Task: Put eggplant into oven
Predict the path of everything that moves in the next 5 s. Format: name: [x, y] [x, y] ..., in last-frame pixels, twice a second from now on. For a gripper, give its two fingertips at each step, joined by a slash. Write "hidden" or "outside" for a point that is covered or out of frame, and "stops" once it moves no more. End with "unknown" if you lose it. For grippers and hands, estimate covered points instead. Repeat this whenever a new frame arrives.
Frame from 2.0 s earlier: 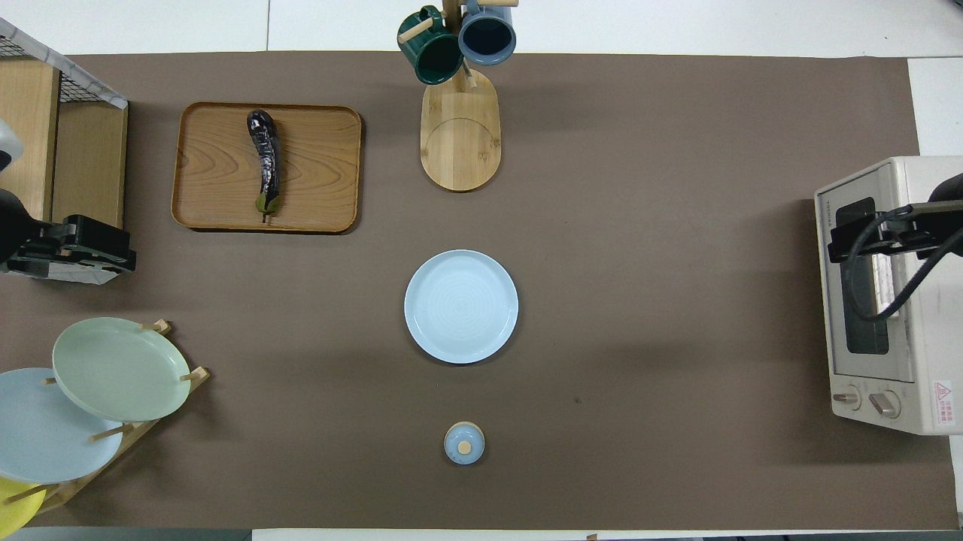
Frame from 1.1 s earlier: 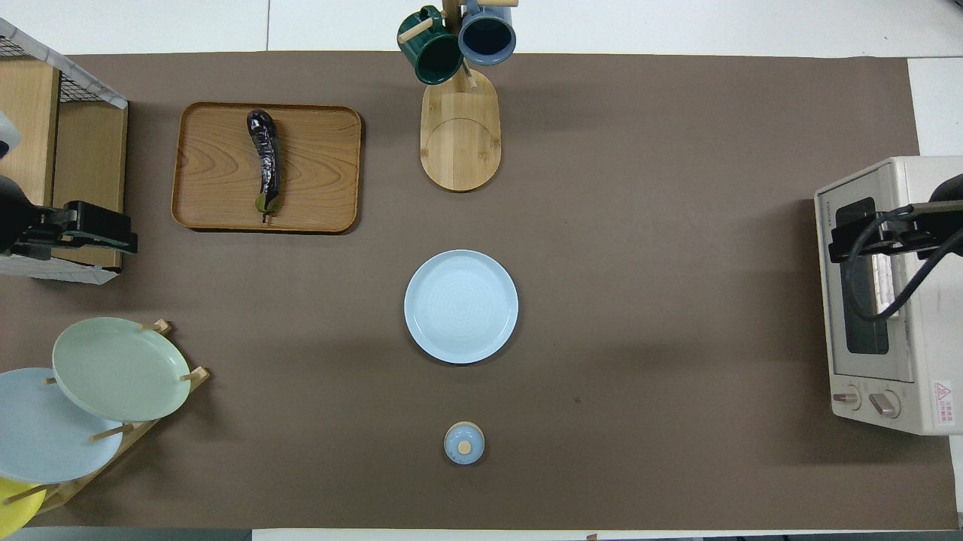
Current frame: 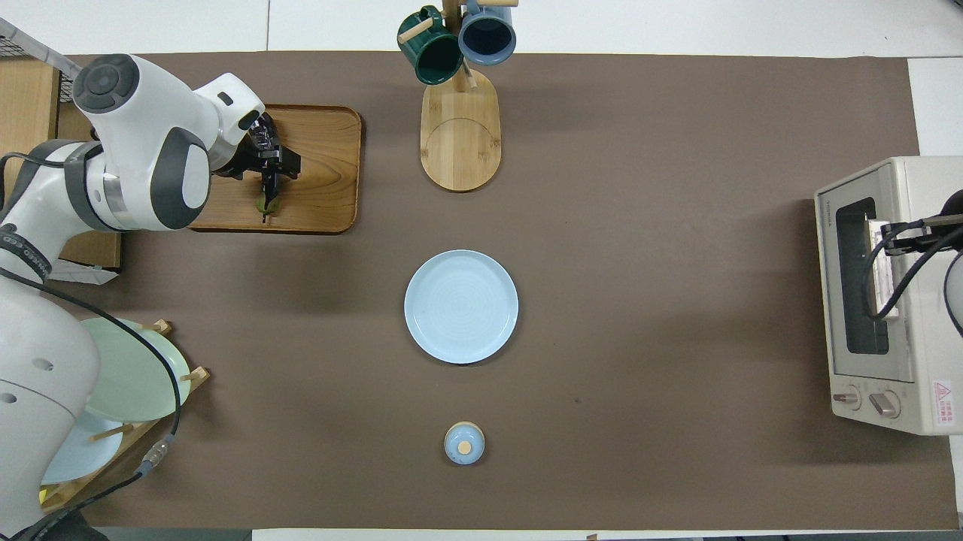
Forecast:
dark purple eggplant: [266, 162] [266, 162] [260, 160] [254, 157] [254, 158] [342, 203] [436, 284] [454, 303] [454, 304] [454, 304] hidden
toaster oven door with glass window: [864, 275] [863, 275] [840, 277] [818, 278] [797, 280] [783, 282] stops
robot's left gripper: [290, 170]/[239, 172] [294, 178]/[246, 175] [290, 180]/[253, 177] [277, 177]/[263, 176] [262, 171]/[246, 172] [352, 219]/[335, 220] [449, 296]/[433, 295] [469, 316]/[454, 315] [475, 310]/[441, 308] [394, 246]/[336, 248] [241, 210]/[176, 212]
robot's right gripper: [893, 245]/[892, 245] [888, 266]/[887, 266] [880, 273]/[879, 273] [824, 270]/[824, 270] [750, 265]/[749, 266] [724, 268]/[724, 268] [713, 252]/[711, 252] [722, 249]/[686, 251] [695, 244]/[639, 250] [647, 241]/[590, 248] [477, 263]/[416, 263]

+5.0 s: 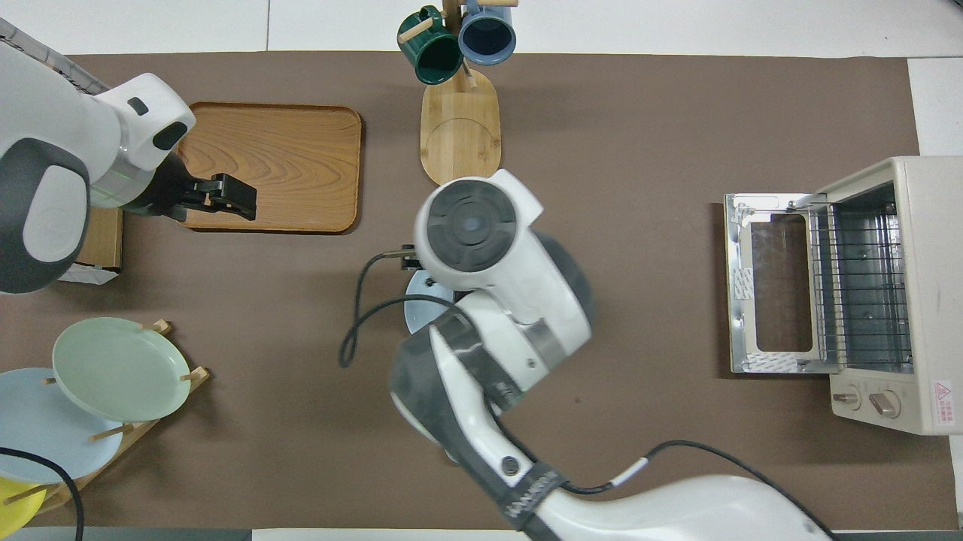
dark purple eggplant: hidden [463, 304] [468, 301] [487, 290] hidden hidden [837, 266] [831, 271] hidden hidden [847, 278]
light blue plate: [460, 307] [460, 307] [466, 304] [488, 294] hidden hidden [838, 270] [835, 273] hidden [849, 280] [849, 280]
robot's left gripper: [249, 209]/[185, 211] [178, 235]/[103, 239] [125, 244]/[43, 248] [138, 243]/[58, 247] [131, 245]/[49, 248] [133, 245]/[52, 248] [128, 244]/[47, 248] [127, 244]/[46, 248] [118, 244]/[36, 248] stops
robot's right gripper: [494, 260]/[432, 261] [426, 277]/[379, 277] [428, 295]/[394, 296] [431, 300]/[429, 300] [513, 273]/[511, 274] [711, 282]/[709, 282] [789, 292]/[787, 293] [791, 291]/[783, 293] [773, 266]/[736, 281] [704, 277]/[704, 277] [706, 285]/[705, 285]

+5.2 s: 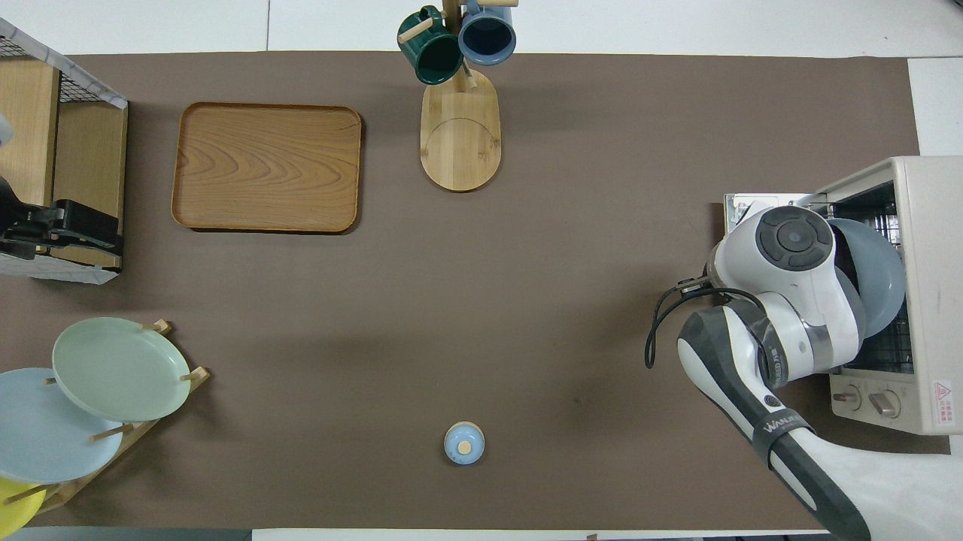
light blue plate: [849, 280] [849, 280] [849, 280] [858, 277] hidden [907, 280] stops
toaster oven door with glass window: [779, 283] [780, 282] [782, 281] hidden [864, 275] stops
robot's right gripper: [710, 286]/[709, 286] [721, 285]/[720, 285] [725, 285]/[725, 285] [790, 272]/[789, 273] [874, 267]/[866, 270] [910, 237]/[846, 255] [884, 251]/[810, 269] [903, 247]/[826, 265] [908, 247]/[831, 265] [912, 244]/[833, 259] [913, 239]/[832, 254]

